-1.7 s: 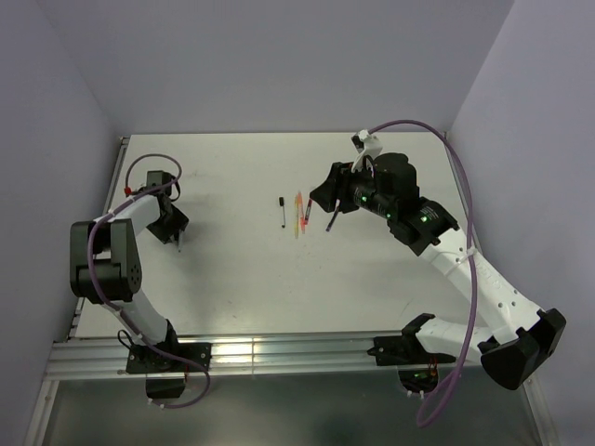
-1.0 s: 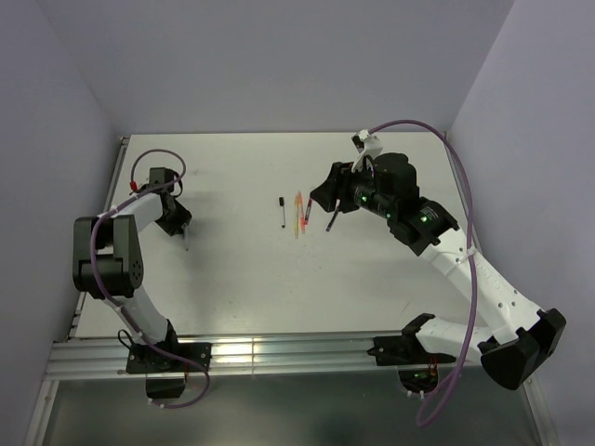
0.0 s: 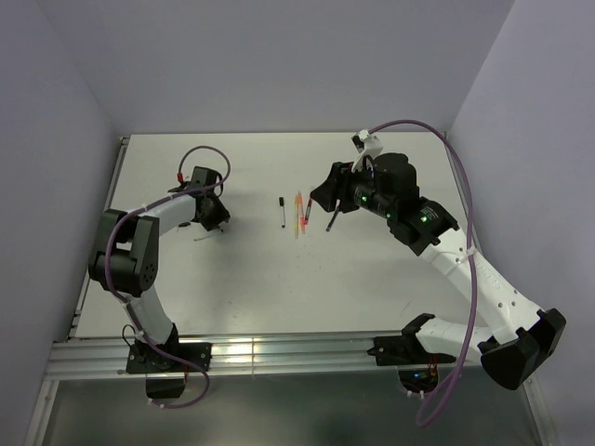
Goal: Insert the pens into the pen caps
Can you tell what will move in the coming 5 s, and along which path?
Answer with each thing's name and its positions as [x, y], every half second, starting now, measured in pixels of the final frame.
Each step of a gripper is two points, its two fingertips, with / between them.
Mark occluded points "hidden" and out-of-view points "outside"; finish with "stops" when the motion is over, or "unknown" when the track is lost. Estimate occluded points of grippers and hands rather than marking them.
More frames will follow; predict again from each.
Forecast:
white marker pen: [207, 237] [207, 236] [206, 235] [207, 235] [208, 234] [208, 234] [210, 235] [237, 215] [278, 183] [298, 182] [307, 184]
robot's left gripper: [219, 226]/[226, 222] [225, 228]/[232, 224] [224, 238]/[232, 233] [213, 228]/[220, 221] [206, 240]/[212, 229] [200, 240]/[204, 230] [202, 235]/[202, 235] [235, 204]/[235, 204] [276, 174]/[276, 174] [298, 178]/[298, 178] [307, 178]/[307, 178]
robot's right gripper: [311, 193]/[327, 190] [310, 194]/[325, 191] [310, 195]/[325, 192] [310, 194]/[325, 191] [310, 195]/[325, 191] [310, 195]/[325, 192] [310, 195]/[325, 192] [295, 205]/[308, 201] [282, 206]/[295, 201] [286, 200]/[297, 197] [298, 193]/[298, 193]

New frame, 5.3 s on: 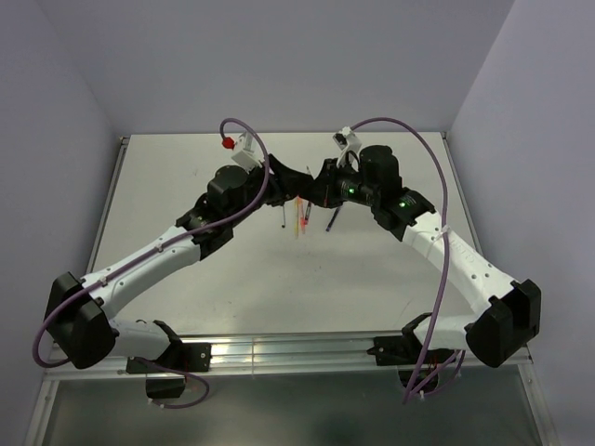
white marker pen: [312, 183] [317, 181] [318, 181] [321, 182] [321, 182] [321, 182] [321, 182] [319, 183] [307, 189] [294, 196] [283, 197]
black pen cap: hidden hidden [183, 225] [183, 225] [183, 225] [183, 225] [183, 225] [188, 221] [220, 194] [252, 166] [268, 160]
robot's left gripper: [300, 180]/[311, 177] [250, 165]/[268, 147] [177, 209]/[184, 189] [185, 221]/[190, 204] [184, 224]/[187, 208] [183, 229]/[185, 216] [182, 229]/[184, 221] [183, 229]/[184, 222] [190, 220]/[190, 220] [262, 151]/[262, 151] [269, 163]/[269, 163]
robot's right gripper: [301, 193]/[302, 193] [304, 190]/[305, 190] [305, 192]/[306, 191] [307, 193]/[308, 193] [308, 193]/[309, 193] [308, 193]/[309, 192] [308, 193]/[309, 192] [308, 193]/[309, 192] [307, 194]/[308, 193] [285, 210]/[286, 210] [266, 211]/[267, 210]

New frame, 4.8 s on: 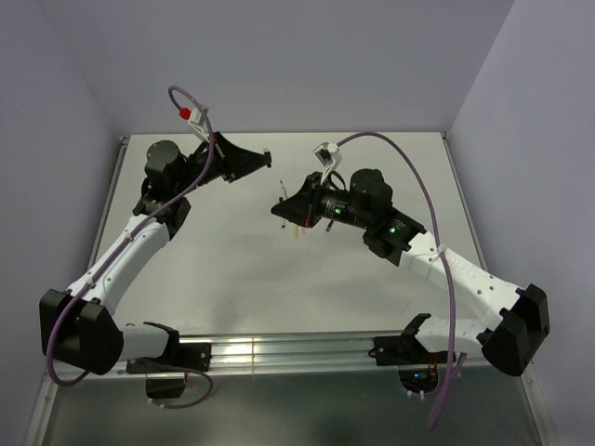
white marker pen: [285, 197] [280, 197] [280, 196] [280, 195] [281, 192] [286, 191] [296, 192] [300, 196] [306, 200] [309, 204] [310, 206]
black pen cap: [268, 158] [268, 164] [269, 165] [272, 166] [275, 169] [283, 171] [293, 173] [298, 178] [304, 184] [308, 188] [308, 191]
robot's left gripper: [269, 158]/[269, 158] [269, 163]/[269, 163] [270, 165]/[270, 165] [273, 167]/[273, 167] [276, 169]/[276, 169] [283, 174]/[283, 174] [296, 175]/[296, 175] [301, 182]/[301, 182] [308, 187]/[308, 187] [312, 192]/[312, 192] [311, 197]/[311, 197]
robot's right gripper: [272, 209]/[272, 209] [265, 209]/[266, 208] [265, 208]/[266, 207] [266, 207]/[266, 206] [267, 206]/[267, 205] [271, 203]/[272, 202] [282, 201]/[283, 201] [286, 206]/[287, 205] [292, 208]/[293, 207] [296, 211]/[297, 210] [298, 216]/[299, 215]

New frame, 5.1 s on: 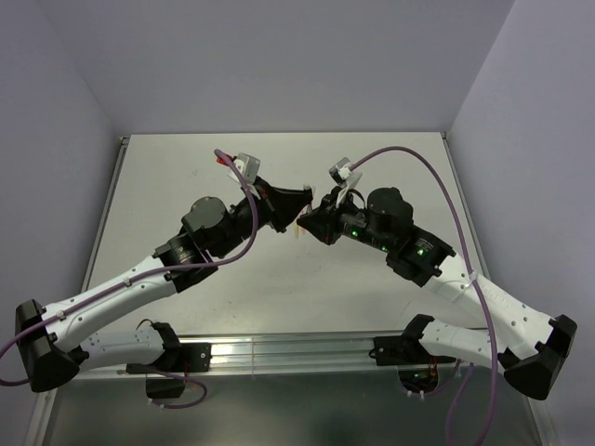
white marker pen: [310, 207] [312, 207] [311, 207] [309, 209] [307, 217] [303, 209] [285, 200] [261, 212] [264, 217] [267, 215] [268, 215]
black pen cap: [308, 192] [310, 192] [308, 192] [306, 194] [303, 201] [299, 192] [281, 181] [258, 197] [262, 204] [266, 202] [267, 202]
robot's left gripper: [311, 198]/[311, 198] [313, 197]/[313, 197] [311, 196]/[311, 196] [311, 199]/[311, 199] [306, 207]/[306, 207] [306, 203]/[306, 203] [273, 158]/[273, 158] [257, 189]/[257, 189] [263, 200]/[263, 200] [264, 203]/[269, 202] [260, 199]/[272, 198]
robot's right gripper: [299, 217]/[300, 216] [302, 216]/[303, 216] [302, 217]/[304, 216] [299, 220]/[300, 219] [293, 230]/[293, 228] [294, 229]/[294, 228] [302, 213]/[312, 200] [312, 205]/[330, 196] [317, 202]/[336, 195] stops

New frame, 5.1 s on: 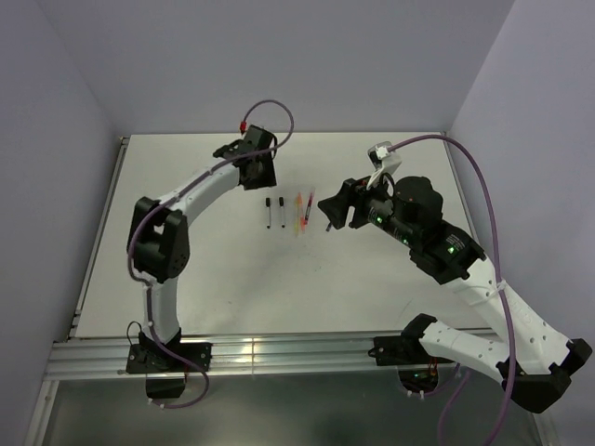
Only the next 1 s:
robot's left gripper: [258, 187]/[271, 185] [224, 185]/[242, 184] [216, 191]/[236, 191]

